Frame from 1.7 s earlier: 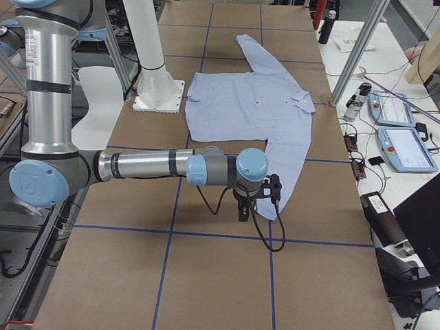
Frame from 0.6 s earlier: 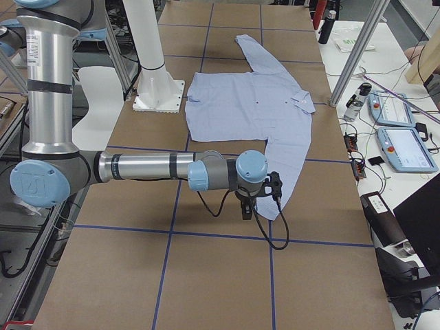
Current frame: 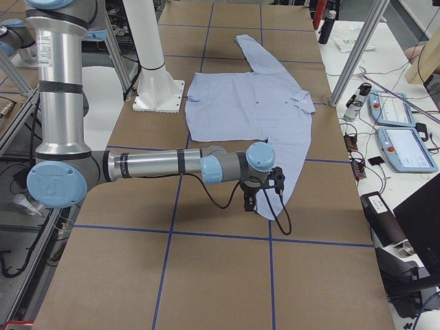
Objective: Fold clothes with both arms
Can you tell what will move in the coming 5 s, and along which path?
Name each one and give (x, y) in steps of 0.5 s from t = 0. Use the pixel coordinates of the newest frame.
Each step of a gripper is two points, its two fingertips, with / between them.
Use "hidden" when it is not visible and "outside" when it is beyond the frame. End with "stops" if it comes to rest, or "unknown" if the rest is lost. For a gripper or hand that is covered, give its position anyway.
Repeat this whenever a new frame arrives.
robot's right gripper: (246, 185)/(247, 206) (269, 185)/(269, 206) (275, 194)/(276, 212) (273, 202)/(277, 219) (273, 204)/(277, 221) (273, 207)/(276, 222) (272, 210)/(275, 222) (273, 216)/(273, 216) (282, 196)/(282, 197) (283, 155)/(283, 155) (278, 117)/(278, 118)

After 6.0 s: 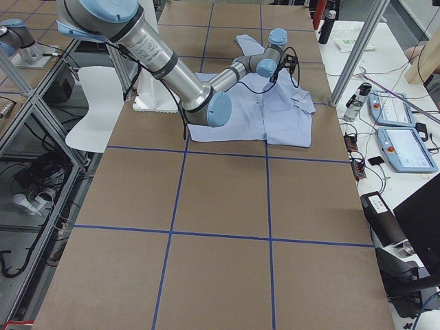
robot's left gripper: outside outside outside outside outside outside outside/(258, 4) (257, 17)/(256, 21) (248, 28)/(249, 31) (246, 32)/(246, 35) (245, 34)/(245, 36)
robot's right gripper: (274, 82)/(274, 82) (271, 77)/(271, 77) (269, 75)/(269, 75) (269, 72)/(269, 72) (269, 71)/(269, 71) (272, 63)/(270, 69) (274, 53)/(269, 66) (271, 62)/(266, 75) (270, 66)/(266, 80) stops

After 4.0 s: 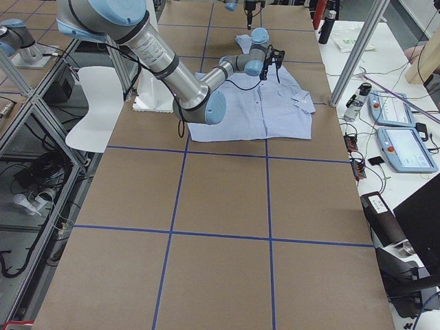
robot's left gripper: (249, 28)/(249, 31) (246, 32)/(246, 34) (245, 34)/(245, 36) (244, 35)/(245, 37) (244, 36)/(244, 38) (244, 36)/(244, 38) (244, 37)/(244, 37) (249, 34)/(249, 34) (259, 41)/(259, 41) (264, 56)/(264, 56) (270, 71)/(270, 71)
robot's right gripper: (270, 66)/(266, 80) (270, 67)/(265, 81) (270, 68)/(265, 82) (269, 69)/(265, 83) (269, 70)/(264, 84) (269, 70)/(265, 83) (269, 70)/(264, 84) (268, 75)/(263, 90) (272, 98)/(268, 113) (281, 121)/(278, 138) (282, 130)/(279, 148)

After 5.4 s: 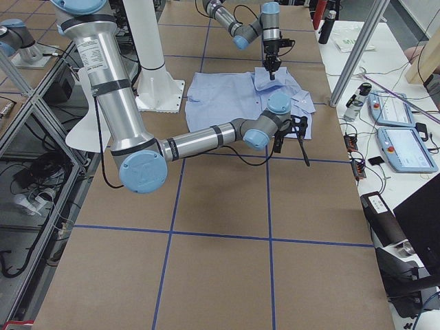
robot's left gripper: (272, 81)/(272, 81) (269, 88)/(269, 88) (270, 92)/(270, 92) (271, 94)/(271, 94) (268, 95)/(273, 95) (263, 87)/(271, 86) (257, 72)/(262, 71) (255, 58)/(257, 58) (255, 55)/(257, 56) (255, 53)/(257, 53) (254, 51)/(256, 51)
robot's right gripper: (282, 132)/(279, 150) (282, 134)/(279, 152) (283, 135)/(280, 153) (285, 136)/(282, 154) (285, 136)/(281, 154) (277, 126)/(272, 144) (251, 119)/(244, 135) (228, 117)/(218, 132) (213, 121)/(202, 133) (204, 127)/(193, 139) (201, 131)/(192, 141)

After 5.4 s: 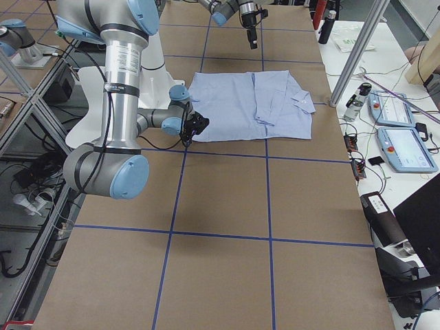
robot's left gripper: (253, 50)/(255, 50) (253, 50)/(256, 49) (253, 50)/(256, 49) (253, 49)/(255, 48) (234, 50)/(238, 50) (206, 61)/(212, 63) (195, 72)/(200, 76) (193, 74)/(198, 78) (195, 75)/(197, 76) (196, 74)/(197, 74) (195, 62)/(196, 62)
robot's right gripper: (201, 132)/(191, 142) (199, 132)/(191, 142) (196, 137)/(194, 140) (195, 137)/(194, 137) (194, 133)/(193, 133) (194, 132)/(194, 133) (194, 132)/(194, 132) (194, 132)/(194, 133) (194, 132)/(194, 133) (194, 132)/(194, 132) (191, 122)/(191, 123)

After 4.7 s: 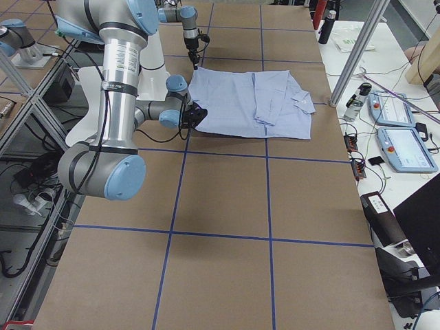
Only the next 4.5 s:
light blue shirt: (250, 104) (245, 101) (249, 101) (254, 102) (260, 102) (265, 101) (270, 101) stops
robot's left gripper: (196, 70)/(196, 71) (195, 58)/(195, 59) (196, 54)/(196, 54) (213, 49)/(213, 49) (241, 51)/(241, 51) (260, 49)/(260, 49) (271, 54)/(271, 54) (280, 62)/(280, 62) (285, 56)/(290, 58) (286, 52)/(291, 54)
robot's right gripper: (194, 128)/(194, 128) (189, 120)/(188, 120) (188, 115)/(188, 116) (210, 112)/(209, 112) (241, 108)/(241, 108) (269, 112)/(269, 112) (285, 120)/(284, 120) (292, 126)/(291, 127) (300, 114)/(293, 123) (280, 114)/(271, 125)

